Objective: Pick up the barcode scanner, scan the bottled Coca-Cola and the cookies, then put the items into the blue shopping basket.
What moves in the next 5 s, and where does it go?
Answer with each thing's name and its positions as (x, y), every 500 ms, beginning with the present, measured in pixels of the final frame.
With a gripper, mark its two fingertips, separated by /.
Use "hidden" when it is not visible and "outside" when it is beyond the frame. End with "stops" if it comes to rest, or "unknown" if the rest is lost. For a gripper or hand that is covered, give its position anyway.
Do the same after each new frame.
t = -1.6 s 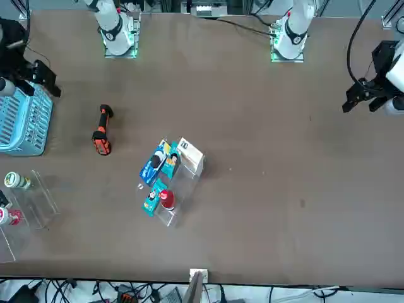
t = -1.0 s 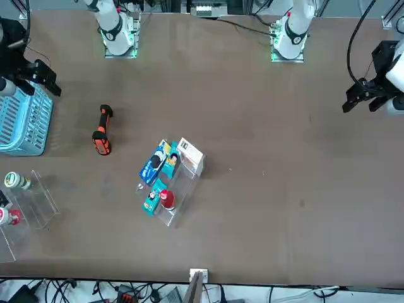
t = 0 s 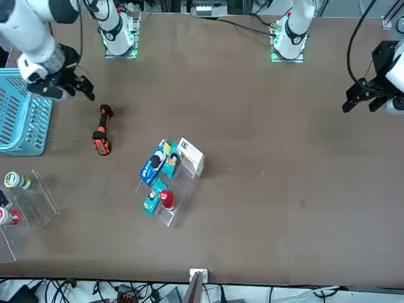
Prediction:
orange and black barcode scanner: (103, 131) (103, 131) (103, 131) (103, 131) (103, 131) (101, 133) (99, 136) (96, 134) (90, 127) (107, 126) (119, 135)
left gripper: (93, 99)/(71, 96) (102, 107)/(81, 103) (107, 112)/(88, 108) (109, 116)/(91, 113) (110, 119)/(93, 117) (108, 123)/(95, 121) (106, 126)/(96, 125) (102, 125)/(94, 125) (97, 118)/(88, 119) (113, 115)/(107, 120) (124, 123)/(119, 128)

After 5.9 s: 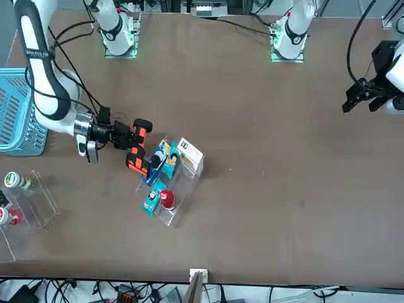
orange and black barcode scanner: (138, 150) (143, 156) (147, 163) (148, 168) (149, 171) (149, 172) (150, 171) (156, 157) (160, 142) (163, 137) (165, 135)
left gripper: (143, 137)/(140, 143) (146, 145)/(143, 150) (149, 152)/(146, 158) (151, 157)/(148, 163) (151, 159)/(148, 165) (151, 161)/(148, 166) (152, 159)/(149, 165) (158, 146)/(155, 151) (162, 131)/(159, 137) (166, 126)/(163, 132) (167, 124)/(164, 130)

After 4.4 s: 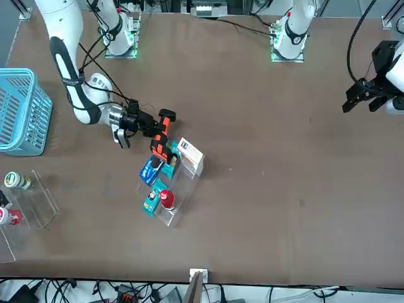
orange and black barcode scanner: (163, 137) (164, 136) (166, 134) (162, 133) (143, 131) (127, 129) (119, 127) (111, 125) (105, 123) stops
left gripper: (165, 126)/(162, 132) (167, 125)/(164, 130) (169, 123)/(165, 129) (165, 121)/(161, 127) (146, 119)/(143, 125) (130, 118)/(127, 123) (122, 116)/(118, 121) (115, 115)/(110, 119) (110, 114)/(103, 117) (111, 113)/(104, 115) (112, 111)/(105, 114)

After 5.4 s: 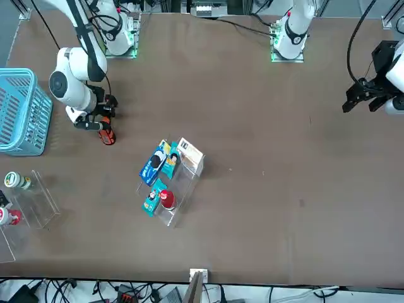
left gripper: (113, 110)/(105, 112) (109, 112)/(102, 113) (105, 113)/(98, 114) (92, 111)/(76, 111) (87, 105)/(62, 107) (122, 101)/(98, 106) (150, 106)/(127, 114) (179, 111)/(156, 122) (194, 120)/(172, 134) (196, 133)/(174, 148) (197, 141)/(176, 156)

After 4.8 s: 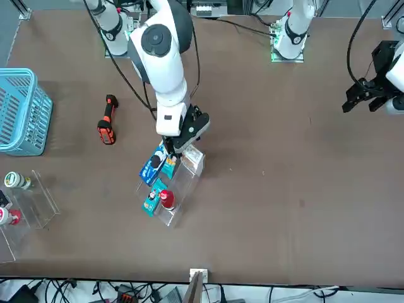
white cookie box: (191, 155) (191, 155) (191, 155) (191, 155) (191, 155) (189, 149) (177, 122) (141, 101) (93, 94) (46, 87) (19, 84)
left gripper: (197, 140)/(175, 155) (197, 143)/(176, 157) (198, 145)/(178, 159) (198, 148)/(179, 160) (196, 149)/(184, 157) (193, 143)/(183, 150) (181, 113)/(170, 120) (143, 91)/(133, 99) (92, 86)/(83, 94) (45, 84)/(36, 89) outside

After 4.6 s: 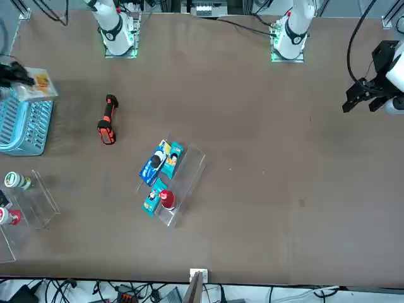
white cookie box: (36, 85) (13, 83) (3, 92) (6, 112) (9, 106) stops
left gripper: (34, 81)/(27, 86) outside outside outside outside outside (44, 100)/(29, 120) (102, 117)/(86, 140) (133, 133)/(119, 154) (148, 134)/(136, 157) (153, 141)/(141, 163)

